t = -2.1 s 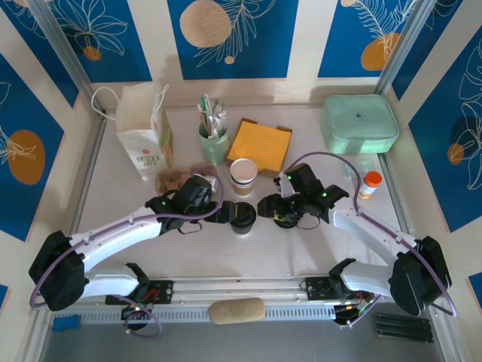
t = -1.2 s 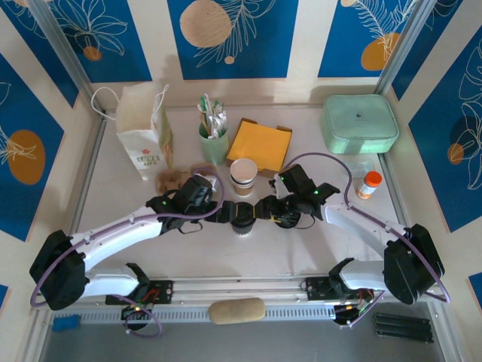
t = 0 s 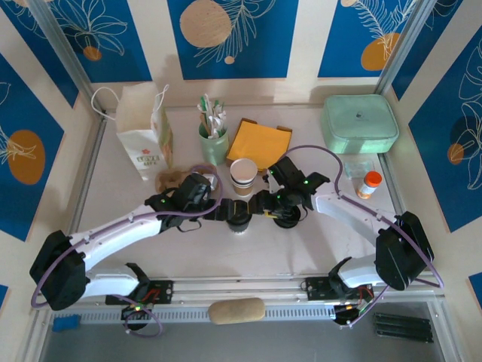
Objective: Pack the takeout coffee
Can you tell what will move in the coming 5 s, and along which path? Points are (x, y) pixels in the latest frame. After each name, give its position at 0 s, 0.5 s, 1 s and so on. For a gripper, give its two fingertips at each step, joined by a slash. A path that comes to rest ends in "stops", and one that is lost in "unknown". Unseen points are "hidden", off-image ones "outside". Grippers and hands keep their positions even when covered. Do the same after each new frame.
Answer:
robot's left gripper: (206, 206)/(231, 208) (206, 205)/(231, 207) (199, 215)/(224, 217) (199, 215)/(224, 216) (200, 215)/(224, 216) (199, 214)/(224, 215) (198, 196)/(223, 197) (184, 187)/(209, 185) stops
robot's right gripper: (252, 212)/(266, 214) (252, 206)/(265, 209) (252, 206)/(265, 209) (251, 207)/(264, 210) (252, 208)/(264, 211) (252, 203)/(266, 206) (241, 202)/(259, 199) (227, 215)/(249, 206) (227, 216)/(248, 206) (229, 212)/(252, 202) (229, 215)/(250, 205)

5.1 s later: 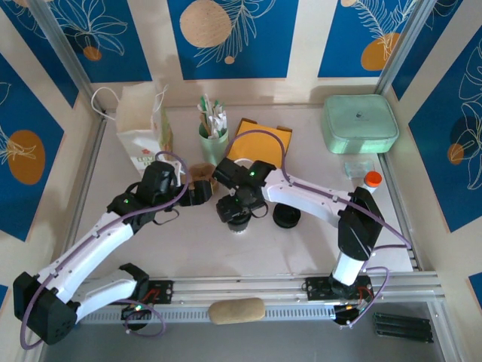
black lidded coffee cup: (239, 216) (238, 216) (238, 216) (255, 188) (307, 165) (313, 172) stops
robot's left gripper: (184, 191)/(208, 188) (184, 191)/(208, 188) (184, 191)/(208, 188) (191, 182)/(215, 179) (218, 179)/(242, 180) (226, 179)/(250, 181) (227, 178)/(251, 180) (228, 178)/(252, 180) (228, 178)/(252, 180) (227, 177)/(251, 180) (212, 172)/(237, 176)
robot's right gripper: (228, 216)/(249, 206) (229, 217)/(249, 206) (230, 215)/(248, 205) (253, 182)/(273, 178) (303, 159)/(324, 162) (308, 164)/(328, 167) (306, 165)/(326, 168) (304, 165)/(327, 168) (300, 156)/(325, 160) (302, 154)/(328, 158) (285, 152)/(311, 154)

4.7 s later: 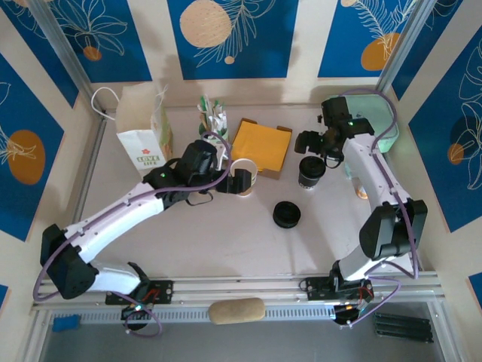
brown pulp cup carrier: (187, 181) (187, 181) (187, 181) (188, 182) (190, 181) (191, 180) (193, 179) (193, 179) (197, 179) (205, 180) (214, 182)
robot's left gripper: (224, 176)/(249, 179) (193, 170)/(219, 172) (155, 184)/(180, 177) (151, 189)/(175, 180) (158, 191)/(181, 183) (171, 203)/(193, 197) (175, 205)/(198, 201) (157, 188)/(182, 183) (165, 179)/(188, 175) (187, 194)/(207, 191) (208, 208)/(228, 208)
robot's right gripper: (303, 150)/(328, 155) (262, 165)/(287, 162) (226, 194)/(251, 186) (241, 186)/(266, 183) (260, 183)/(284, 184) (259, 183)/(283, 184) (257, 183)/(281, 184) (253, 186)/(277, 186) (256, 189)/(280, 190) (254, 190)/(278, 191) (250, 192)/(273, 193)

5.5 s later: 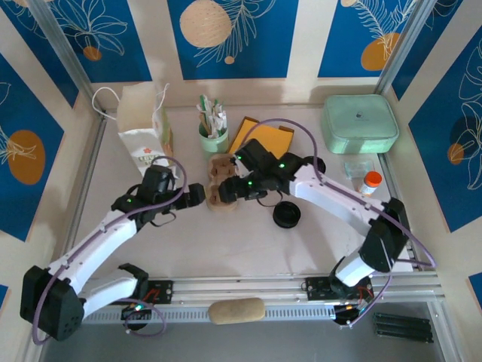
robot's left gripper: (177, 199)/(201, 193) (166, 196)/(188, 186) (167, 196)/(189, 186) (168, 196)/(190, 186) (164, 198)/(186, 188) (160, 200)/(182, 188) (161, 202)/(182, 190) (161, 202)/(182, 190) (163, 202)/(184, 191) stops
robot's right gripper: (225, 197)/(243, 193) (209, 199)/(228, 194) (221, 190)/(239, 186) (216, 197)/(234, 192) (207, 199)/(219, 194) (207, 201)/(218, 196) stops

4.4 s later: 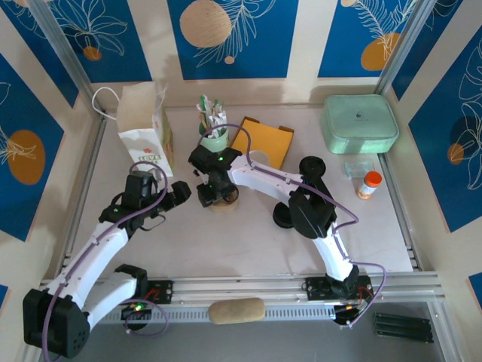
robot's left gripper: (165, 202)/(186, 191) (166, 202)/(187, 191) (166, 202)/(187, 191) (167, 203)/(187, 191) (170, 207)/(190, 196) (171, 210)/(191, 198) (171, 210)/(191, 199) (171, 211)/(191, 200) (172, 211)/(192, 199) (174, 211)/(193, 200) (180, 213)/(198, 202)

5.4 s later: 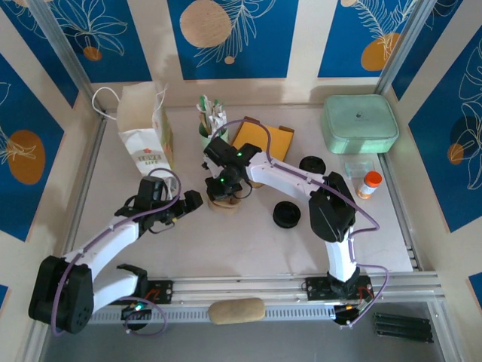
robot's left gripper: (183, 212)/(201, 201) (184, 211)/(202, 201) (184, 216)/(203, 205) (183, 219)/(202, 208) (181, 208)/(199, 197) (183, 211)/(202, 200) (184, 208)/(203, 196) (183, 207)/(201, 195) (185, 208)/(201, 192) (183, 208)/(198, 192) (178, 214)/(195, 199)
robot's right gripper: (214, 198)/(215, 198) (210, 196)/(211, 195) (209, 199)/(210, 199) (209, 200)/(210, 200) (208, 201)/(210, 201) (210, 204)/(212, 203) (211, 200)/(212, 200) (209, 200)/(211, 199) (207, 196)/(210, 195) (206, 196)/(210, 194) (204, 202)/(215, 196)

